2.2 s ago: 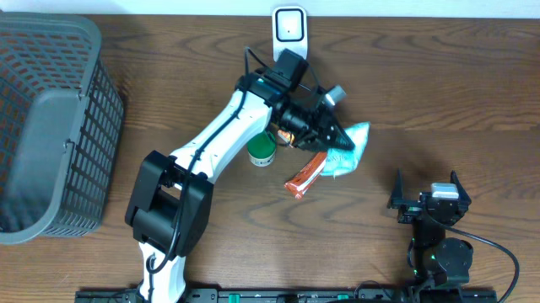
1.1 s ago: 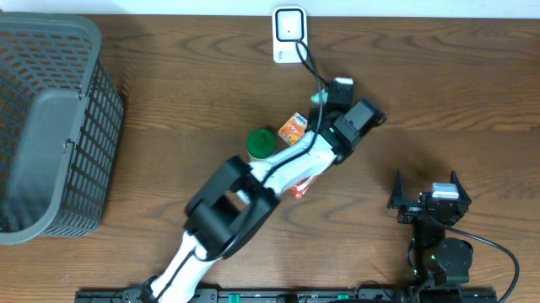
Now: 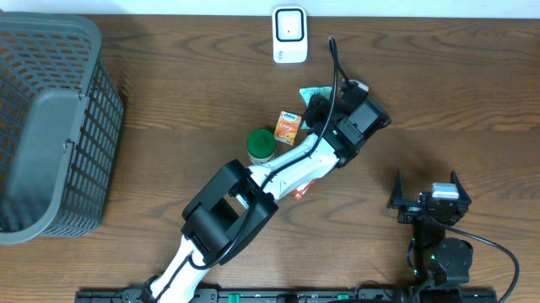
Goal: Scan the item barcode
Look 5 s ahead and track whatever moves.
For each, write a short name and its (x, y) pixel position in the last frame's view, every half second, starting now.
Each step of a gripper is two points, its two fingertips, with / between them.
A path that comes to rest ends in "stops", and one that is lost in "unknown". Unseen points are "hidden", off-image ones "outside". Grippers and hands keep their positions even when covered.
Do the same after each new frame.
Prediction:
light blue wipes packet: (318, 109) (318, 110) (319, 110) (319, 110) (319, 110) (319, 110) (320, 109) (327, 104) hidden (347, 146) (347, 146)
robot's left gripper: (313, 98)/(334, 111) (301, 117)/(319, 137) (304, 116)/(321, 138) (299, 110)/(316, 133) (299, 113)/(314, 141) (304, 110)/(316, 139) (312, 107)/(320, 128) (307, 117)/(308, 119) (343, 111)/(344, 112) (349, 128)/(355, 132) (319, 149)/(343, 164)

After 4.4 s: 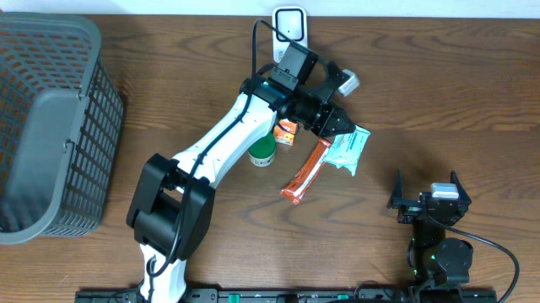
robot's left gripper: (354, 128)/(355, 129) (321, 146)/(344, 159) (307, 136)/(334, 151) (186, 26)/(250, 43) outside/(89, 67) outside/(46, 129) outside outside/(3, 187) outside/(3, 187) outside outside
robot's right gripper: (399, 170)/(447, 171) (399, 170)/(447, 171) (399, 170)/(447, 171) (399, 170)/(447, 171) (399, 170)/(447, 171) (399, 170)/(447, 171) (375, 174)/(412, 162) (388, 162)/(432, 145) (361, 132)/(399, 136) (332, 145)/(372, 137) (330, 153)/(368, 135)

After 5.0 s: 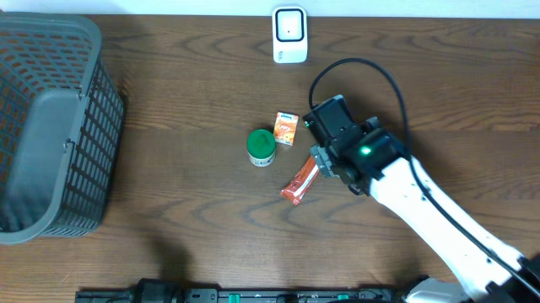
light blue wipes packet: hidden hidden (347, 146) (349, 144) (336, 150) (315, 172) (318, 183) (319, 181) (321, 176) (325, 177) (335, 182)
red snack bar: (306, 171) (305, 170) (303, 169) (302, 168) (302, 168) (301, 167) (301, 167) (301, 166) (302, 164) (301, 162) (301, 160)
robot's right gripper: (330, 153)/(368, 135) (327, 181)/(349, 161) (324, 170)/(346, 149) (344, 156)/(351, 151) (338, 159)/(338, 159) (325, 144)/(328, 143) (300, 171)/(340, 159) (281, 186)/(314, 168) (289, 195)/(314, 179) (295, 187)/(312, 176) (314, 184)/(314, 184)

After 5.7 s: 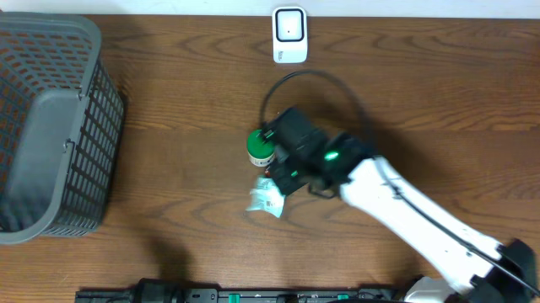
light blue wipes packet: (269, 193) (262, 195) (256, 196) stops
robot's left gripper: outside outside outside outside outside outside/(67, 210) (78, 187)/(133, 177) (106, 181)/(155, 174) (118, 189)/(164, 183) (125, 204)/(170, 197) (133, 231)/(176, 225)
robot's right gripper: (280, 173)/(280, 173) (303, 156)/(312, 153) (267, 156)/(299, 144) (262, 151)/(299, 142) (272, 150)/(312, 142) (275, 132)/(318, 126) (245, 141)/(286, 133) (244, 139)/(284, 133) (236, 140)/(276, 140) (236, 145)/(274, 147) (240, 157)/(272, 159)

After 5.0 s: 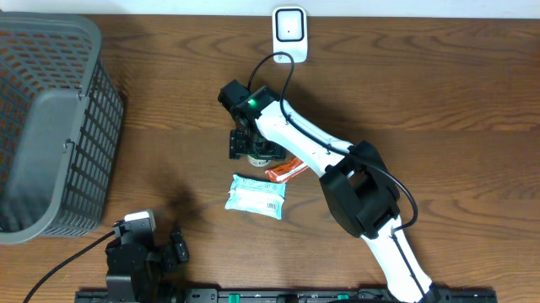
white jar with green lid: (260, 148) (259, 148) (258, 148) (259, 147) (263, 146) (263, 140) (264, 125) hidden hidden hidden hidden
robot's right gripper: (240, 157)/(272, 159) (243, 159)/(274, 161) (243, 159)/(271, 161) (244, 161)/(268, 164) (249, 155)/(274, 156) (247, 153)/(270, 154) (254, 109)/(278, 106) (275, 11)/(302, 9) (273, 10)/(298, 7) (284, 15)/(309, 12) (282, 14)/(306, 12)

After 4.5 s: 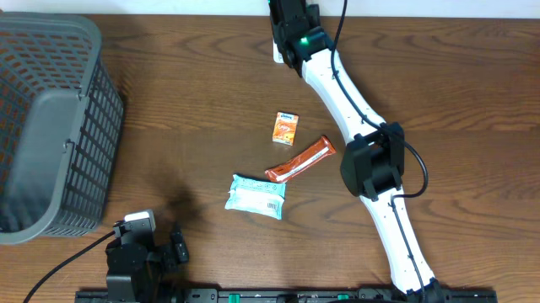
white jar with green lid: hidden hidden hidden (321, 8) hidden (517, 116) (534, 151) stops
robot's right gripper: (284, 15)/(309, 12) (282, 14)/(306, 12) (282, 18)/(305, 15) (324, 29)/(345, 19) (452, 75)/(478, 73) (510, 114)/(528, 133) (519, 141)/(534, 171) outside (397, 33)/(438, 53) (287, 112)/(314, 87) (275, 127)/(289, 96)

